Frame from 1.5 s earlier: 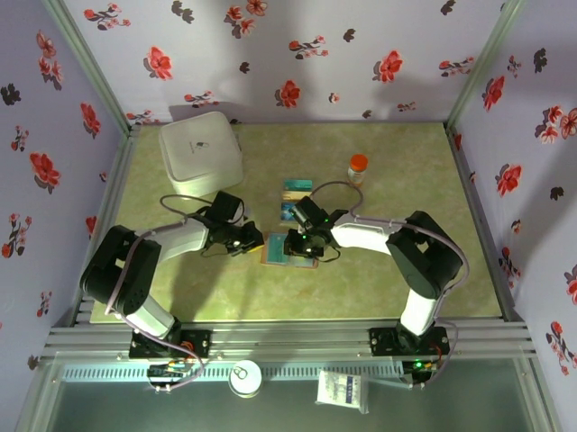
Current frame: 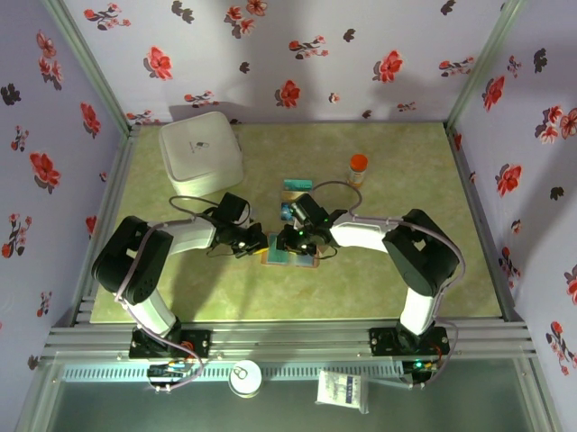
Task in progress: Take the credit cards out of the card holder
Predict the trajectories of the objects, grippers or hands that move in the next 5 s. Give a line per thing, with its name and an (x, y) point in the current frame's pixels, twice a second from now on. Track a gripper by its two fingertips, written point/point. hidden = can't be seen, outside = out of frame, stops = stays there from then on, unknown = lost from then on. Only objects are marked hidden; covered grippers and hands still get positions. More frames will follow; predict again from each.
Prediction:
teal credit card: (279, 249) (281, 249) (282, 249) (283, 249) (284, 249) (286, 249) (291, 248) (296, 247) (300, 233) (300, 211) (301, 185)
robot's left gripper: (268, 248)/(268, 248) (267, 249)/(267, 249) (267, 249)/(267, 249) (273, 245)/(273, 245) (275, 249)/(275, 249) (275, 249)/(275, 249) (275, 249)/(275, 249) (275, 249)/(275, 249) (274, 247)/(274, 247) (265, 243)/(267, 241) (249, 248)/(252, 246)
robot's right gripper: (280, 247)/(287, 249) (282, 248)/(288, 249) (285, 249)/(292, 250) (289, 246)/(296, 248) (289, 247)/(296, 249) (288, 248)/(294, 250) (291, 246)/(292, 247) (299, 243)/(300, 243) (304, 231)/(304, 231) (304, 209)/(305, 209) (305, 183)/(305, 183)

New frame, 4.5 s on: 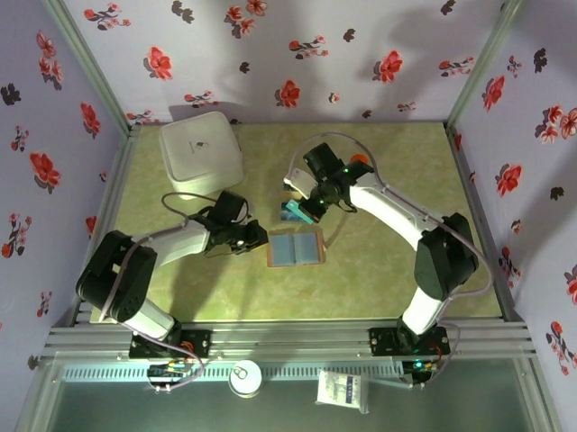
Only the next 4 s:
teal credit card: (300, 212) (301, 185) stops
robot's left gripper: (265, 242)/(267, 241) (249, 247)/(252, 246) (244, 252)/(247, 250) (232, 251)/(240, 247) (191, 232)/(220, 222) (158, 222)/(192, 218) (143, 215)/(175, 208) (150, 205)/(180, 199) (163, 201)/(193, 199)
robot's right gripper: (304, 209)/(304, 209) (305, 183)/(305, 183) (301, 176)/(301, 176) (306, 176)/(308, 171) (331, 179)/(347, 163) (365, 202)/(395, 193) (386, 203)/(418, 205) (388, 197)/(418, 202) (387, 195)/(417, 200)

